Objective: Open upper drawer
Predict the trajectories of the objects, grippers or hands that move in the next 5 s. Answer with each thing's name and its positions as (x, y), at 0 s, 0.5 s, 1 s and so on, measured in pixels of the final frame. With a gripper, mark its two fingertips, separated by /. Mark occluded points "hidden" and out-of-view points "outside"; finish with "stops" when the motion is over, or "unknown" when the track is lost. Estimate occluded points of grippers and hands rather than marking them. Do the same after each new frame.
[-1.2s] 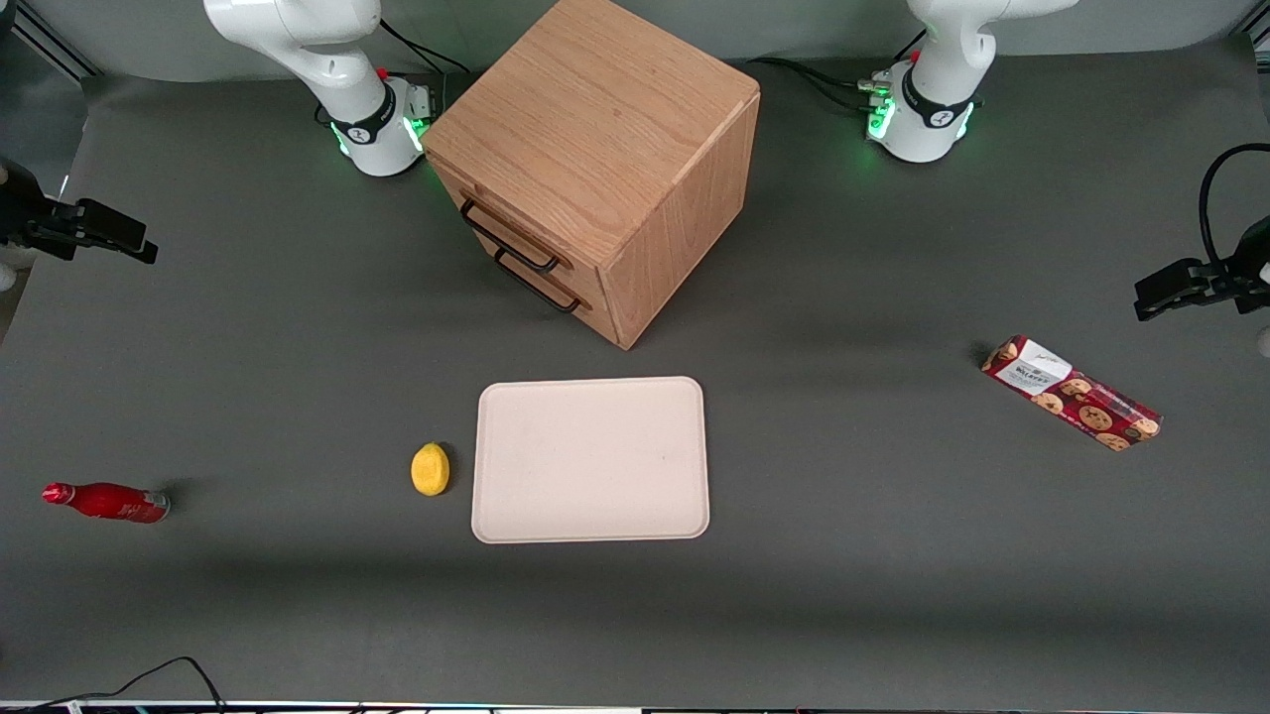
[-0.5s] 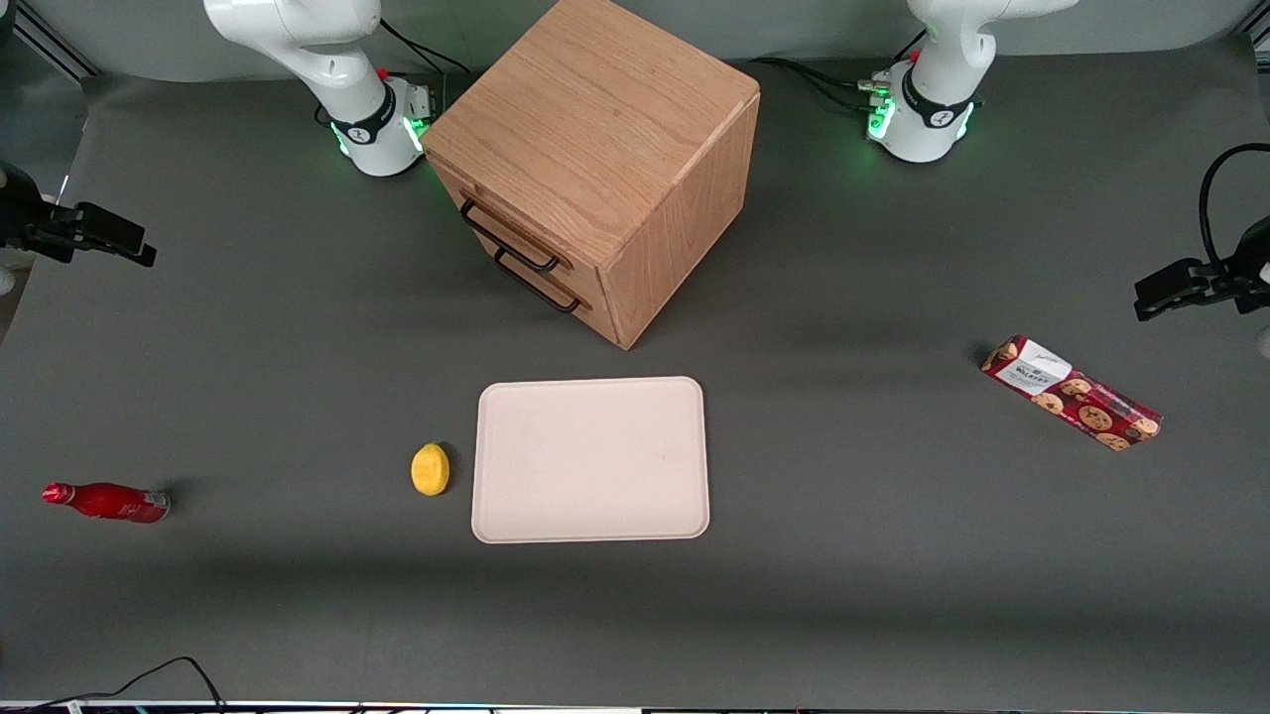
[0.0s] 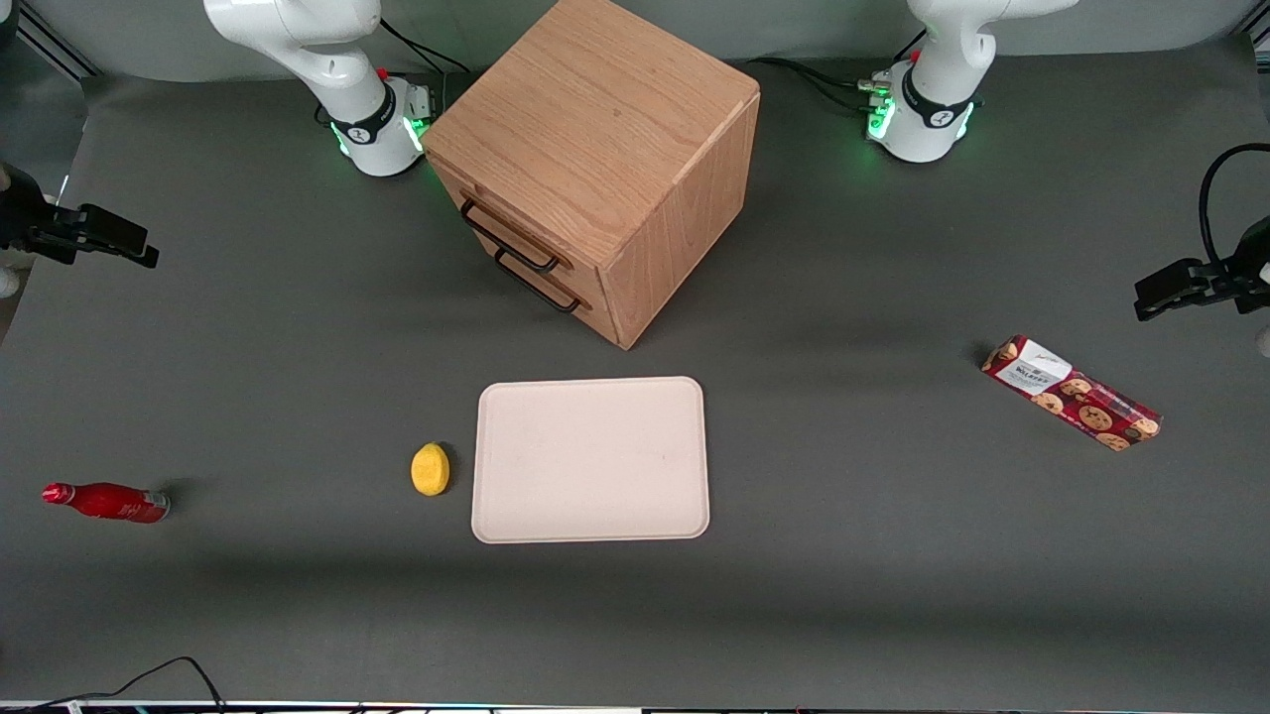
gripper: (77, 257)/(153, 261) (161, 252)/(236, 243) (288, 222)/(361, 193) (374, 194)/(441, 155) (411, 200)/(469, 154) (440, 250)/(490, 202) (450, 279)/(495, 232) (456, 281)/(497, 235) (467, 280)/(506, 234) (476, 290)/(514, 245) (479, 294)/(517, 250)

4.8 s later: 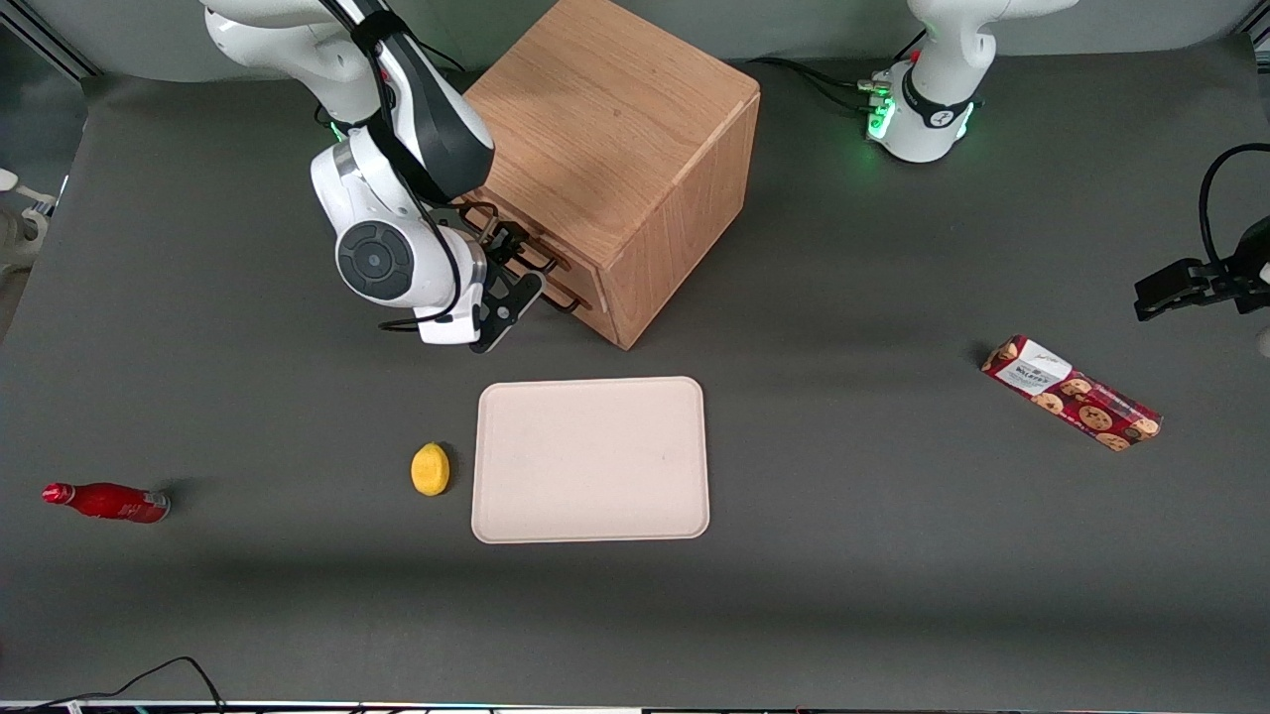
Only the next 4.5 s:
wooden upper drawer with black handle: (589, 161) (586, 166) (563, 191) (542, 213) (521, 235) (501, 257) (483, 277) (474, 288) stops
gripper: (479, 293)/(517, 249) (476, 298)/(515, 254) (451, 321)/(488, 276) (434, 343)/(470, 297) (418, 366)/(452, 319) (398, 397)/(431, 348) (375, 421)/(407, 370) (368, 427)/(398, 377) (342, 406)/(380, 356) (256, 312)/(324, 287)

